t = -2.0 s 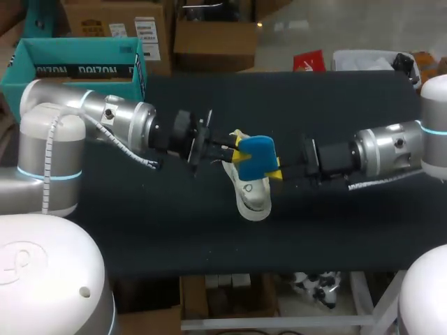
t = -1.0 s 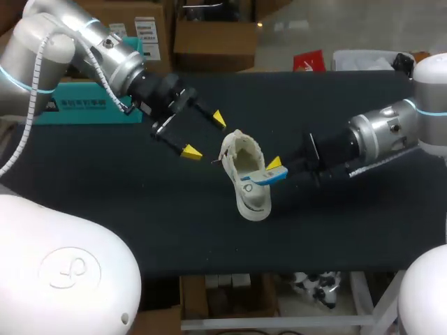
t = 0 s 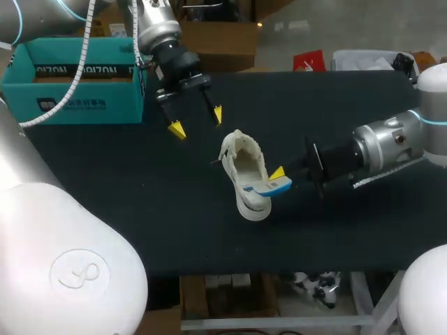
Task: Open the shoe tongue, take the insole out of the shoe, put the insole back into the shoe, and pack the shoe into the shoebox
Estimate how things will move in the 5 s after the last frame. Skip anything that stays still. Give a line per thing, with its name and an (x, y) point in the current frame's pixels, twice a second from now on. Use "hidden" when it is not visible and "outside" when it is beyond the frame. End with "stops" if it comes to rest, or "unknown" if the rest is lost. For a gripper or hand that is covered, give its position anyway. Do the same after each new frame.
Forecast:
blue and white insole: (269, 186) (269, 185) (270, 185) (270, 184) (269, 183) (268, 182) (266, 181) (264, 180) (259, 183) (250, 183) (246, 182)
robot's left gripper: (201, 124) (203, 124) (205, 124) (206, 126) (206, 127) (211, 124) (207, 143) (211, 151) (217, 164) (221, 173) (233, 177)
robot's right gripper: (275, 183) (276, 182) (277, 183) (277, 183) (276, 182) (275, 181) (275, 181) (274, 181) (272, 181) (265, 183) (261, 185)

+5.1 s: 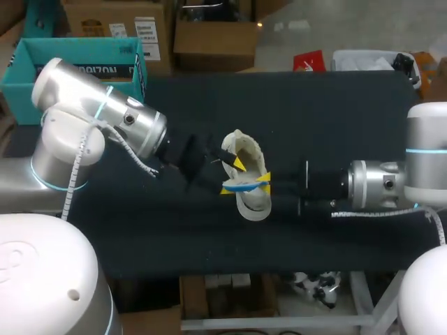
robot's left gripper: (235, 177) (237, 178) (238, 180) (238, 183) (241, 182) (244, 179) (242, 178) (242, 173) (242, 175) (240, 180) (242, 181)

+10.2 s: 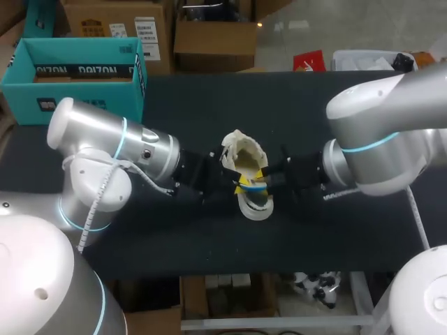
robot's left gripper: (243, 184) (245, 183) (244, 182) (246, 177) (241, 175) (227, 163) (213, 158) (210, 156) (202, 154) (201, 155) (204, 159)
robot's right gripper: (261, 185) (261, 189) (260, 187) (261, 184) (263, 190) (266, 194) (258, 189) (255, 187) (259, 193) (257, 185) (277, 173)

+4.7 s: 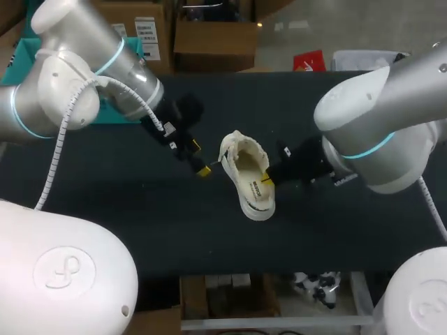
blue and white insole: (250, 179) (250, 179) (250, 179) (250, 179) (250, 179) (250, 179) (250, 179) (247, 176) (239, 170) (226, 149) (202, 121)
black and white sneaker: (249, 175) (249, 175) (249, 175) (249, 175) (249, 175) (249, 175) (249, 175) (246, 173) (238, 167) (228, 143) (211, 118)
robot's left gripper: (199, 157) (205, 158) (212, 165) (217, 167) (221, 169) (223, 168) (236, 167) (236, 169) (228, 159) (215, 131) (201, 97)
robot's right gripper: (266, 181) (282, 171) (291, 162) (304, 157) (308, 150) (319, 146) (323, 149) (321, 148) (341, 138) (350, 135) (356, 129)

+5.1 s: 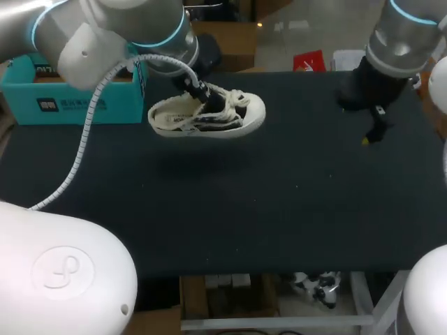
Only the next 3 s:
blue and white insole: (197, 115) (151, 73) (94, 41) (65, 43) (52, 61) (73, 68) (75, 76)
black and white sneaker: (207, 113) (163, 72) (106, 41) (76, 42) (62, 60) (81, 67) (84, 76)
robot's left gripper: (197, 90) (154, 51) (83, 6) (53, 14) (50, 37) (69, 47) (75, 60)

